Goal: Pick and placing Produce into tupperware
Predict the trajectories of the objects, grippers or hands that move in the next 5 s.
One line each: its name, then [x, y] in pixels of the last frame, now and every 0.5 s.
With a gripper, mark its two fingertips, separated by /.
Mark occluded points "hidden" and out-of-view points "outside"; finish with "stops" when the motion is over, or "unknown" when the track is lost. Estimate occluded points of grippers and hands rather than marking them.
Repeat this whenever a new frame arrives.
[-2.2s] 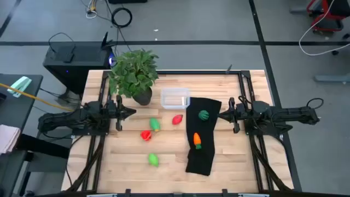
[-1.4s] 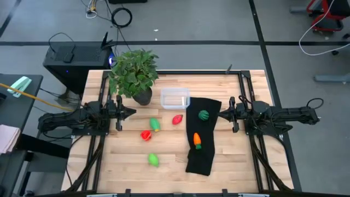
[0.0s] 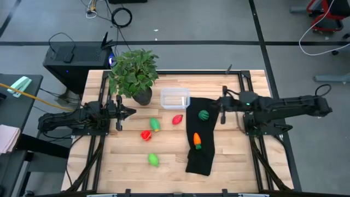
robot's right gripper: [205, 104]/[205, 104] [201, 101]/[201, 101] [199, 106]/[200, 104] [199, 115]/[201, 104] [203, 120]/[204, 108] [203, 121]/[204, 109] stops

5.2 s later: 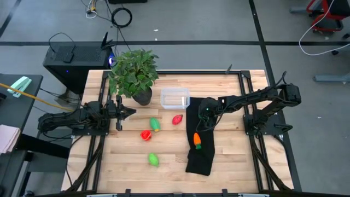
green striped toy watermelon: [203, 115] [199, 111] [194, 103] [189, 92] [181, 88] [173, 89] [170, 92] [169, 94] [168, 96] [168, 98] [168, 101]
robot's right gripper: [201, 121]/[202, 111] [197, 118]/[198, 108] [191, 107]/[192, 96] [185, 97]/[187, 87] [180, 94]/[182, 84] [169, 95]/[171, 85] [168, 98]/[169, 89] [166, 100]/[167, 91] [166, 104]/[166, 94] [165, 104]/[166, 95] [166, 107]/[167, 97]

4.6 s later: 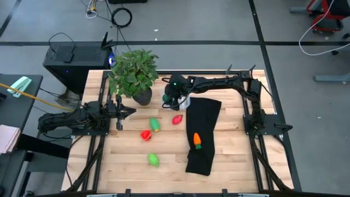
robot's right gripper: [166, 105]/[166, 95] [166, 107]/[167, 97] [166, 107]/[167, 97] [164, 105]/[165, 95] [169, 103]/[169, 93] [182, 110]/[182, 99] [184, 120]/[183, 108] [191, 131]/[191, 119] [198, 134]/[200, 123] [195, 134]/[197, 124] [189, 132]/[189, 120]

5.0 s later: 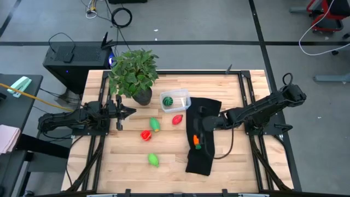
robot's right gripper: [189, 132]/[189, 120] [182, 127]/[180, 116] [182, 130]/[176, 121] [181, 125]/[175, 117] stops

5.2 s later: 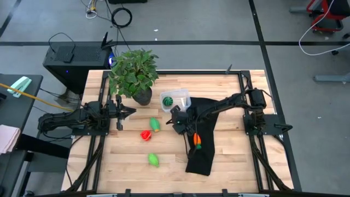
robot's right gripper: [180, 126]/[174, 119] [177, 125]/[172, 119] [170, 118]/[165, 110] [174, 103]/[171, 95] [175, 101]/[173, 92] [175, 102]/[174, 94] [176, 103]/[174, 94] [178, 103]/[177, 95] stops

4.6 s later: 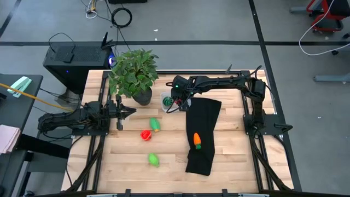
robot's right gripper: [177, 104]/[177, 96] [177, 105]/[177, 97] [177, 104]/[177, 97] [176, 105]/[177, 97] [176, 104]/[176, 96] [176, 104]/[176, 95] [176, 105]/[175, 96] [186, 128]/[184, 118] [193, 139]/[191, 129] [200, 136]/[199, 126] [203, 137]/[203, 127]

